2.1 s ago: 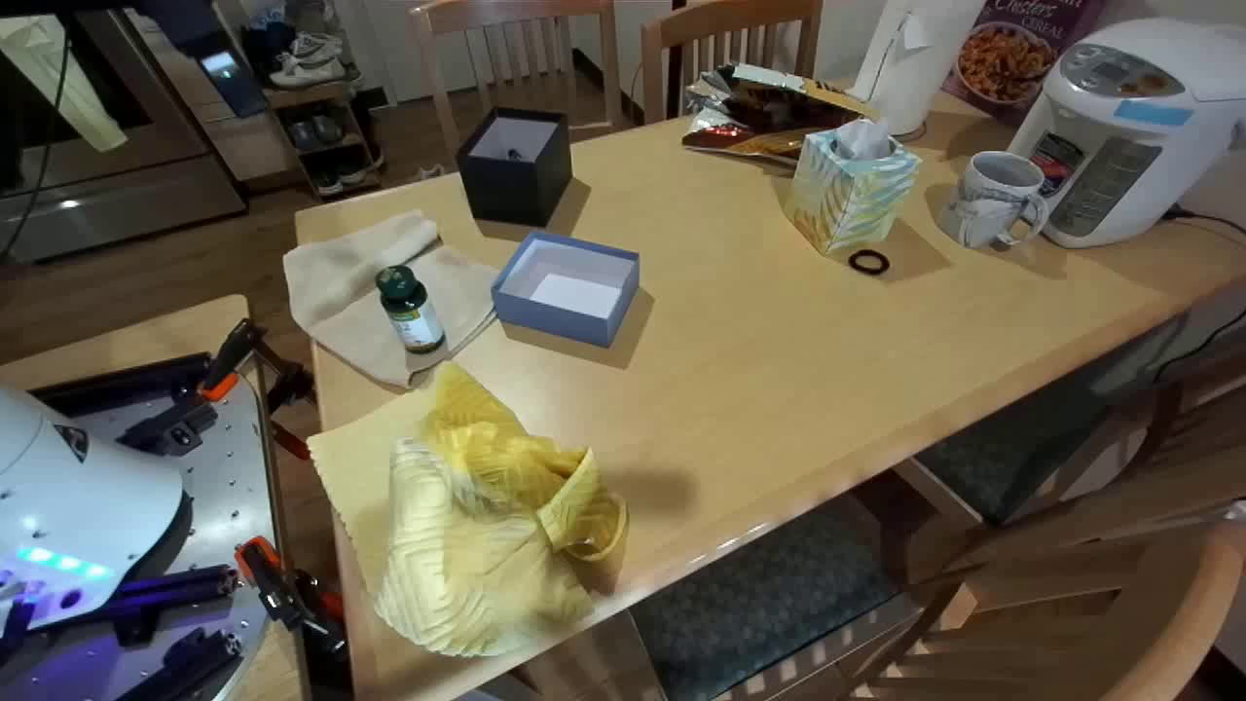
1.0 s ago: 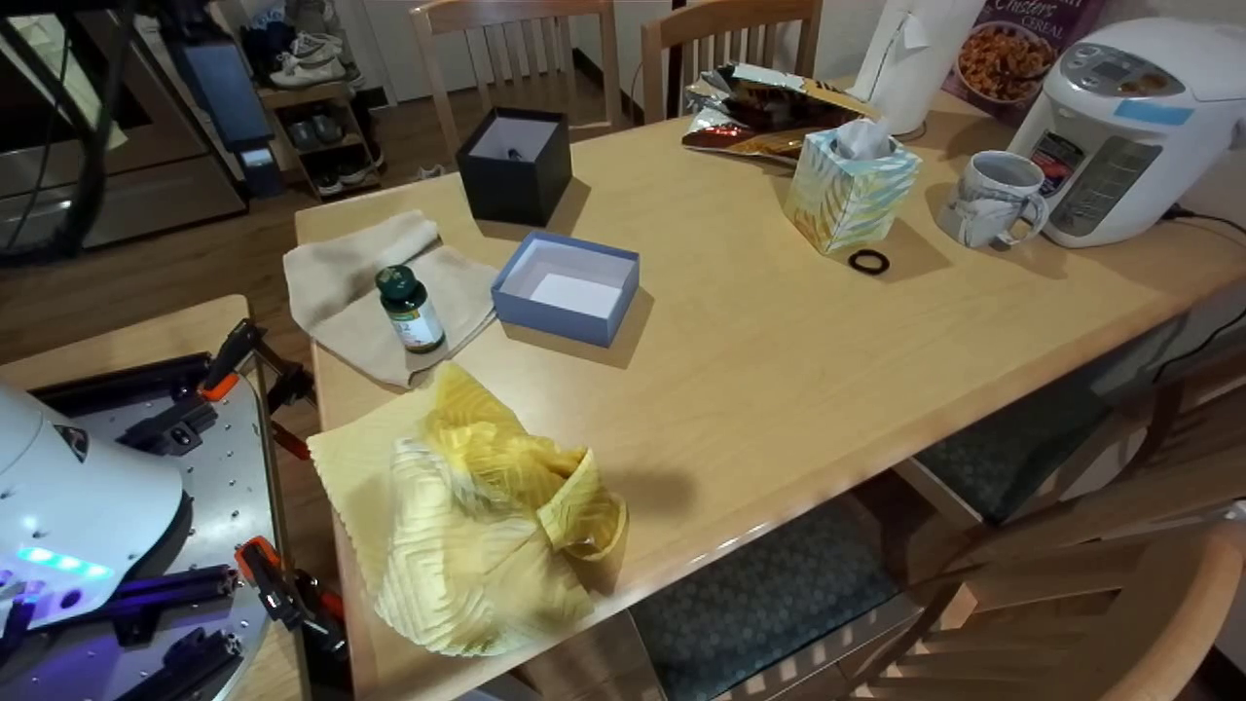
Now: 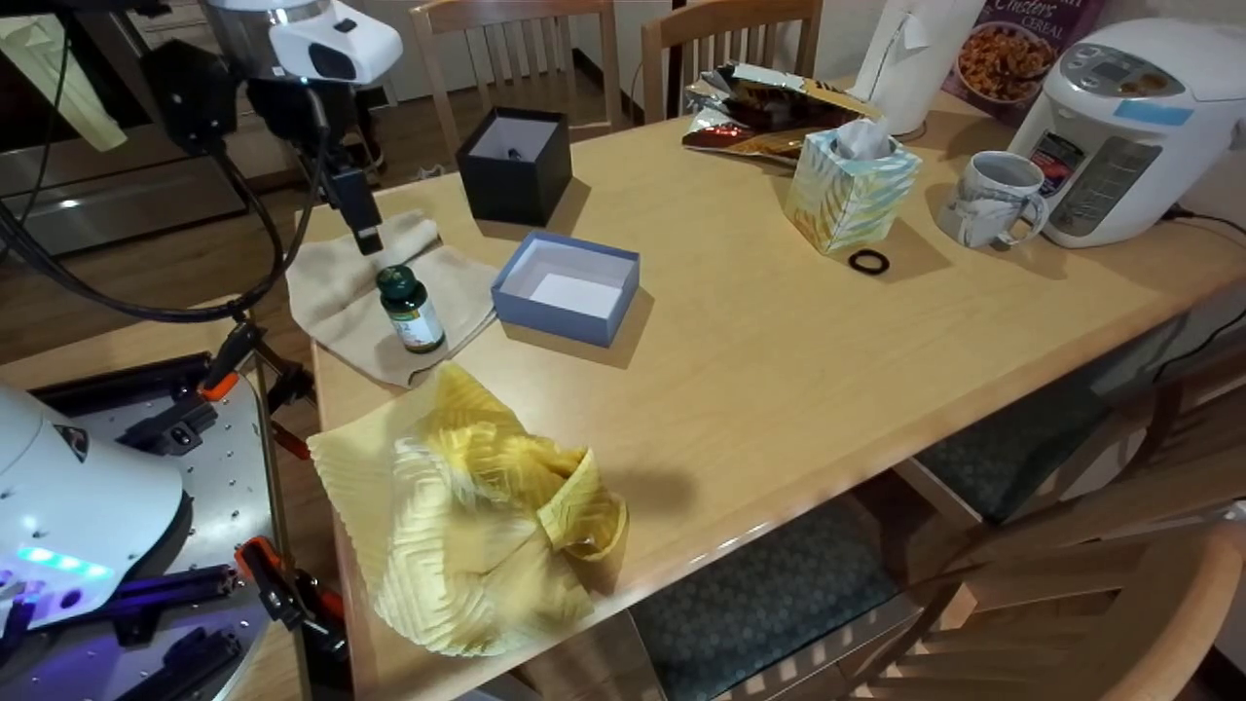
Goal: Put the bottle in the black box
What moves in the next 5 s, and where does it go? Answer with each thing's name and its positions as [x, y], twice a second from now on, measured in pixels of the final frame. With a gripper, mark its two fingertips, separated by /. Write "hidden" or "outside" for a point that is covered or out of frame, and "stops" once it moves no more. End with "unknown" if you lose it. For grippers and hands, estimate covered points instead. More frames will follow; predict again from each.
gripper: [371, 251]/[344, 210] [388, 258]/[376, 233] [388, 267]/[385, 240] [383, 307]/[379, 264] [375, 308]/[368, 280] [369, 305]/[366, 289] [369, 303]/[361, 265] [393, 293]/[376, 249] [408, 288]/[389, 245] [414, 291]/[400, 261] [414, 296]/[405, 276]

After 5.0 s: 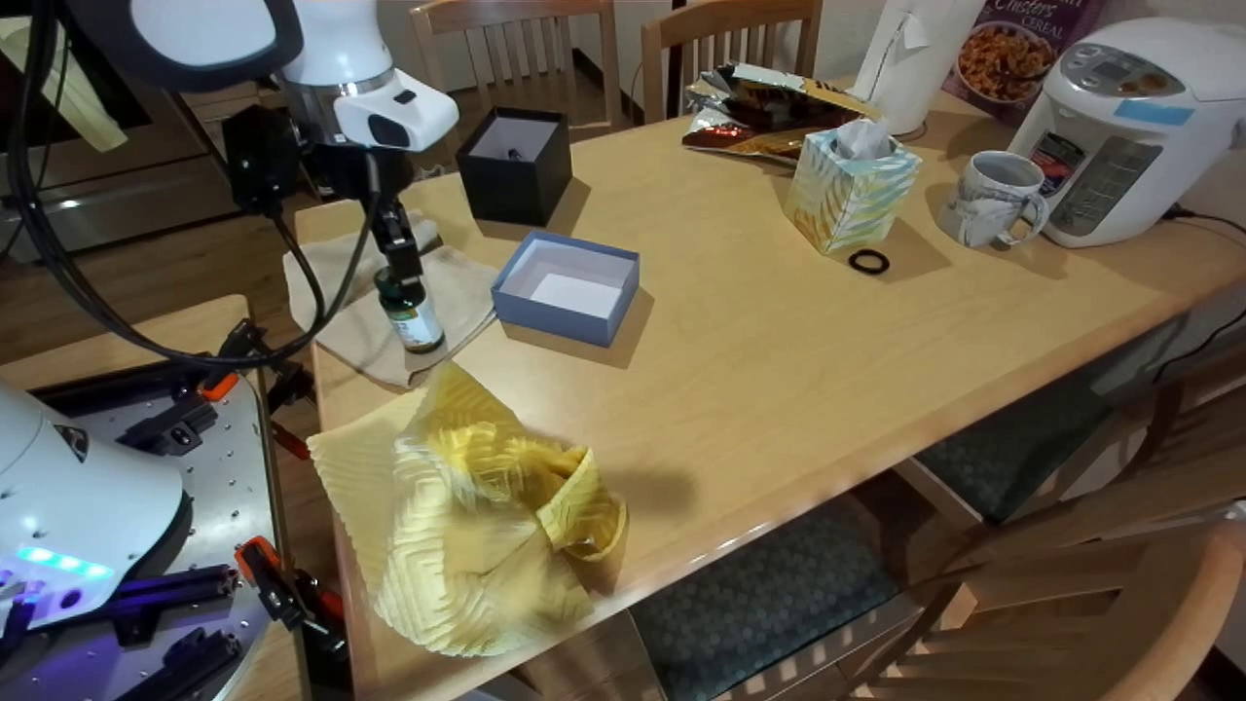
green vitamin bottle: [409, 310] [381, 263] [352, 216] [374, 161] [403, 105] [432, 49] [471, 52] [483, 65] [477, 81] stops
gripper: [414, 296]/[405, 276] [413, 285]/[404, 266] [362, 192]/[351, 176] [338, 74]/[323, 65] [377, 22]/[359, 16] [423, 1]/outside [473, 1]/[450, 1] [504, 41]/[481, 39] [488, 53]/[464, 46] [491, 46]/[468, 39] [497, 46]/[474, 38]

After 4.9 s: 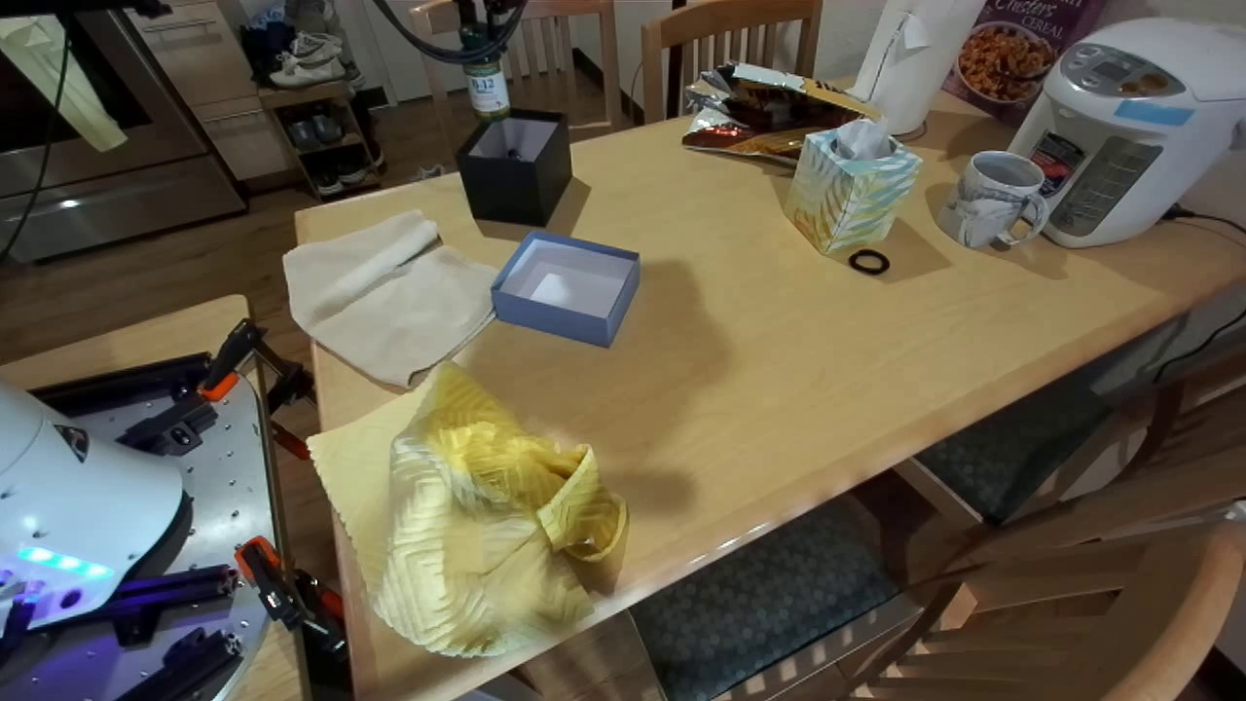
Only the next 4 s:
green vitamin bottle: [485, 80] [485, 80] [485, 80] [494, 103] [500, 129] [505, 156] [508, 162] stops
gripper: [497, 46]/[474, 38] [497, 46]/[474, 39] [497, 46]/[474, 39] [506, 70]/[484, 62] [508, 114]/[487, 105] [509, 140]/[489, 131] [514, 140]/[494, 132] [525, 133]/[505, 124] [535, 140]/[505, 126]

